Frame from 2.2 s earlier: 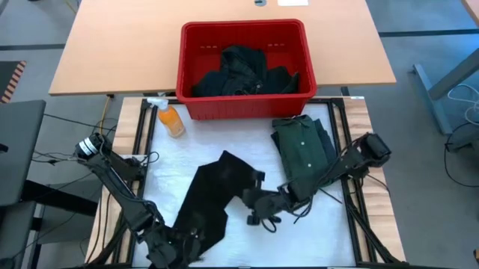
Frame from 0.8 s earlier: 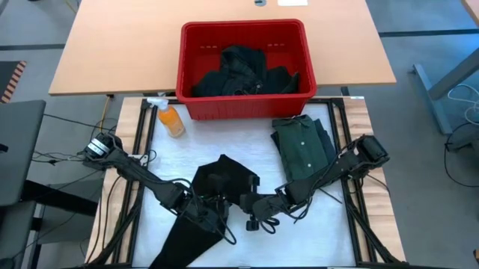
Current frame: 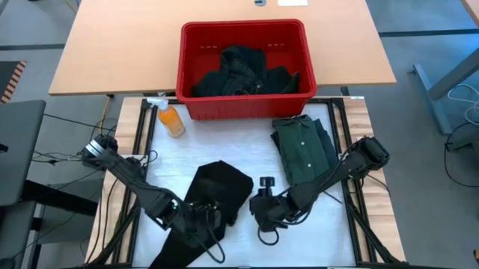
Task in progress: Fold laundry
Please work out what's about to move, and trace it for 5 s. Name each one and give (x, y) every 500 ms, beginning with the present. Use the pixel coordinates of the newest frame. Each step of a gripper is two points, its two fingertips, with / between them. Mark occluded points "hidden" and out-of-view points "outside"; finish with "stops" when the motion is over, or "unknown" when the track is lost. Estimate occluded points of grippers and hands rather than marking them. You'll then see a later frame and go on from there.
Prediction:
black shorts: (204, 214) (204, 212) (204, 212) (202, 212) (200, 213) (237, 189) (246, 192) (243, 195) (241, 196) (242, 201) (247, 216)
left gripper: (225, 207)/(225, 214) (218, 201)/(220, 207) (217, 200)/(219, 206) (217, 194)/(219, 198) (209, 186)/(210, 189) (187, 173)/(187, 176) (180, 164)/(180, 167) (174, 159)/(175, 162) (173, 156)/(174, 158) (175, 161)/(176, 164) (172, 166)/(172, 169)
right gripper: (250, 200)/(249, 210) (249, 210)/(249, 220) (254, 187)/(252, 195) (245, 176)/(244, 183) (231, 174)/(231, 176) (269, 156)/(269, 159) (262, 174)/(266, 178) (281, 205)/(283, 213) (289, 222)/(290, 230) (291, 224)/(292, 228) (306, 200)/(306, 204)

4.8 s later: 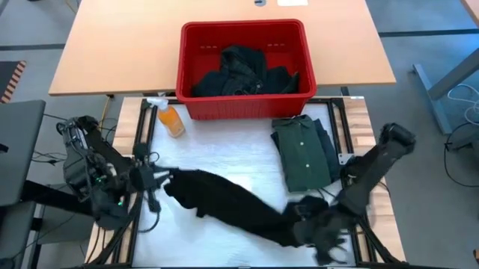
black shorts: (243, 208) (251, 225) (249, 212) (245, 205) (239, 219) (235, 227) (241, 196) (250, 176) (252, 166) stops
left gripper: (177, 169)/(177, 172) (166, 163)/(168, 166) (169, 158)/(171, 161) (170, 154)/(172, 157) (160, 188)/(159, 191) (153, 202)/(152, 205) (166, 139)/(167, 141) (167, 130)/(168, 133) (165, 123)/(167, 124) (170, 114)/(173, 117) (182, 150)/(184, 157)
right gripper: (297, 226)/(298, 230) (316, 170)/(315, 173) (311, 168)/(310, 171) (313, 175)/(312, 178) (328, 204)/(328, 207) (334, 198)/(334, 201) (323, 142)/(322, 145) (321, 133)/(321, 136) (320, 127)/(320, 130) (325, 124)/(327, 129) (305, 158)/(307, 165)

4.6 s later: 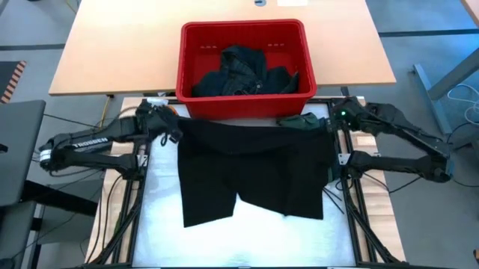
black shorts: (254, 164) (255, 165) (255, 165) (252, 177) (248, 192) (247, 194) (248, 192) (255, 188) stops
left gripper: (171, 112)/(175, 116) (185, 159)/(186, 167) (197, 202)/(195, 213) (195, 226)/(193, 233) (192, 249)/(190, 253) (189, 253)/(187, 256) (171, 239)/(170, 242) (159, 218)/(157, 221) (171, 222)/(170, 228) (183, 225)/(182, 234) (193, 224)/(192, 233)
right gripper: (326, 124)/(329, 129) (300, 166)/(302, 174) (281, 203)/(282, 213) (291, 211)/(292, 218) (300, 218)/(301, 222) (307, 220)/(308, 223) (322, 223)/(322, 226) (335, 214)/(335, 217) (326, 217)/(327, 222) (317, 220)/(318, 227) (313, 230)/(314, 239)

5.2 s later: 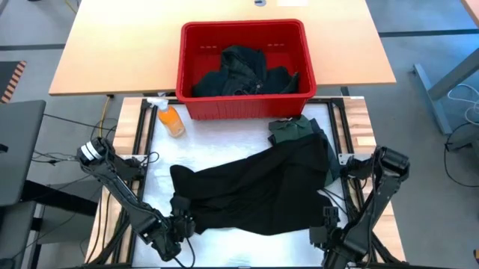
black shorts: (254, 191) (254, 191) (255, 186) (256, 182) (257, 179) (254, 183) (249, 203) (244, 208) (241, 201) (239, 197) (240, 195)
left gripper: (197, 224)/(196, 232) (197, 226)/(196, 230) (189, 219)/(189, 222) (182, 211)/(182, 214) (172, 182)/(172, 185) (159, 200)/(158, 202) (163, 245)/(162, 248) (180, 250)/(179, 253) (191, 225)/(190, 228) (193, 203)/(193, 206) (194, 190)/(194, 195)
right gripper: (311, 234)/(313, 244) (312, 226)/(313, 231) (316, 218)/(317, 222) (320, 210)/(320, 213) (317, 197)/(317, 200) (329, 206)/(329, 209) (339, 237)/(339, 240) (317, 232)/(317, 235) (299, 200)/(299, 203) (311, 167)/(311, 170) (296, 157)/(296, 161)

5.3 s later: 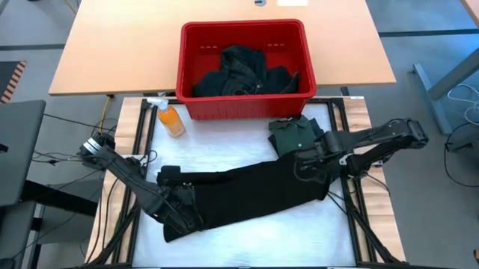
black shorts: (240, 195) (241, 194) (241, 194) (242, 193) (242, 192) (249, 194) (249, 194) (250, 192) (251, 193) (249, 202) (247, 207)
left gripper: (192, 187)/(194, 195) (186, 235)/(186, 245) (187, 236)/(187, 244) (183, 231)/(183, 236) (179, 225)/(179, 229) (189, 238)/(189, 246) (193, 228)/(195, 235) (191, 221)/(192, 226) (185, 220)/(185, 223) (179, 230)/(179, 233) (176, 235)/(176, 238)
right gripper: (293, 153)/(294, 161) (309, 190)/(311, 199) (314, 209)/(314, 218) (313, 205)/(314, 212) (312, 201)/(313, 205) (320, 206)/(321, 209) (320, 206)/(321, 209) (320, 206)/(321, 209) (321, 208)/(322, 211) (321, 219)/(322, 222) (327, 223)/(328, 227)

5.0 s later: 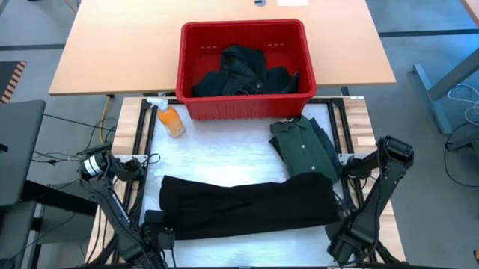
black shorts: (247, 207) (240, 212) (237, 211) stops
left gripper: (176, 235)/(176, 238) (172, 237)/(172, 240) (170, 235)/(170, 238) (168, 238)/(168, 243) (204, 222)/(197, 232) (241, 202)/(229, 215) (239, 198)/(233, 204) (231, 199)/(229, 203) (215, 210)/(211, 219) (193, 223)/(189, 234) (185, 230)/(182, 239)
right gripper: (327, 223)/(328, 227) (312, 234)/(312, 239) (304, 231)/(305, 238) (305, 235)/(306, 241) (302, 231)/(303, 238) (301, 228)/(302, 236) (306, 235)/(307, 242) (306, 238)/(307, 244) (296, 233)/(298, 241) (290, 229)/(292, 238) (287, 227)/(289, 236)

